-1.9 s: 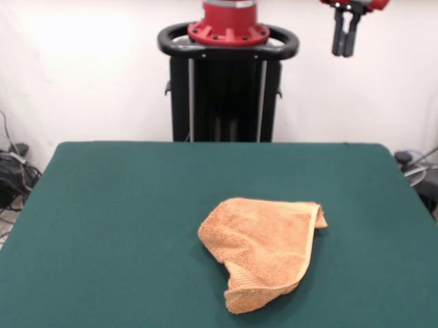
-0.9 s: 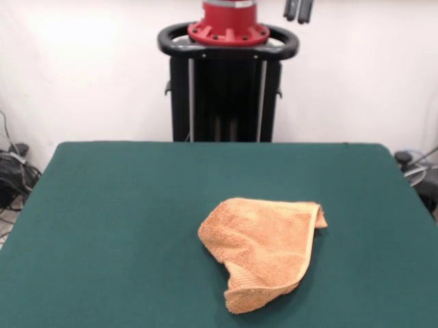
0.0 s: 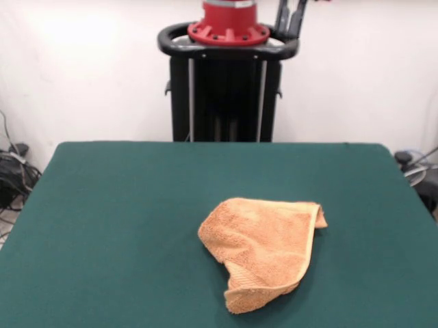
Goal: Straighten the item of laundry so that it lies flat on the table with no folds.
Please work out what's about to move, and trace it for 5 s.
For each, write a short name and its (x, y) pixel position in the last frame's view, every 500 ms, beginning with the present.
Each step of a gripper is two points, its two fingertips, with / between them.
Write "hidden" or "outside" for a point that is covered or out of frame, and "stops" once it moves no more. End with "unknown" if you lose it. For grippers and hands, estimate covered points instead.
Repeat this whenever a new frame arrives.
gripper: (289, 34)/(289, 34) (260, 43)/(260, 43) (237, 60)/(237, 60) (245, 69)/(245, 69) (265, 74)/(238, 65) (268, 74)/(240, 66) (268, 74)/(240, 66) (255, 70)/(255, 70) (260, 72)/(260, 72) (258, 77)/(258, 77) (257, 87)/(257, 87)

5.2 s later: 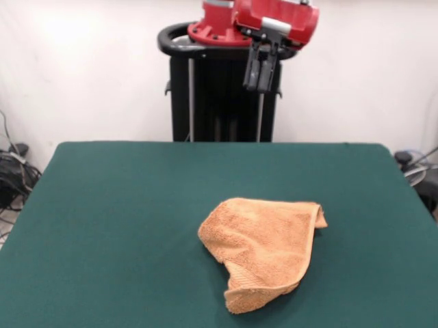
gripper: (264, 88)/(264, 88) (271, 92)/(271, 92) (274, 109)/(274, 109) (275, 122)/(275, 122) (290, 134)/(290, 134) (293, 137)/(293, 137) (275, 137)/(275, 137) (243, 135)/(243, 135) (242, 137)/(242, 137) (249, 149)/(249, 149) (254, 160)/(254, 160)

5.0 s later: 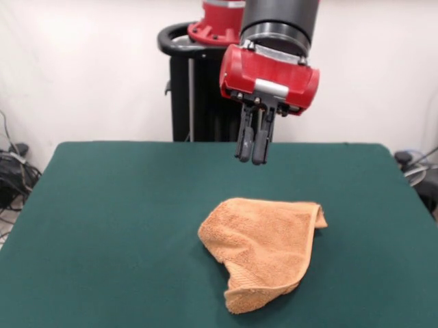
gripper: (254, 159)/(254, 159) (254, 163)/(254, 163) (254, 163)/(254, 163) (254, 163)/(254, 163) (254, 163)/(254, 163) (254, 163)/(254, 163) (271, 167)/(237, 158) (271, 167)/(237, 158) (254, 162)/(254, 162) (254, 162)/(254, 162) (249, 160)/(249, 160)

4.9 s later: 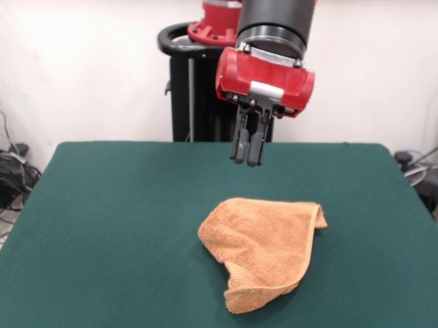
gripper: (249, 161)/(249, 161) (250, 159)/(250, 159) (250, 155)/(250, 155) (258, 154)/(258, 154) (252, 150)/(252, 150) (252, 149)/(252, 149) (253, 147)/(253, 147) (254, 142)/(254, 142) (255, 137)/(255, 137) (256, 140)/(256, 140) (255, 144)/(255, 144)

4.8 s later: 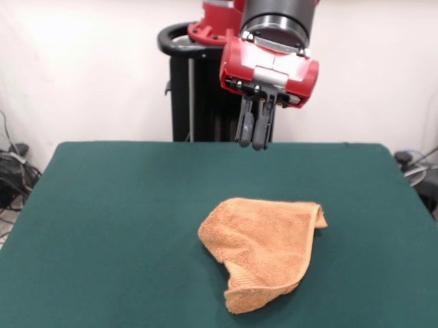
gripper: (255, 144)/(255, 144) (255, 143)/(255, 143) (256, 143)/(256, 143) (266, 142)/(266, 142) (264, 142)/(264, 142) (264, 143)/(264, 143) (264, 143)/(264, 143) (264, 143)/(264, 143) (264, 144)/(264, 144) (272, 148)/(272, 148) (279, 153)/(279, 153)

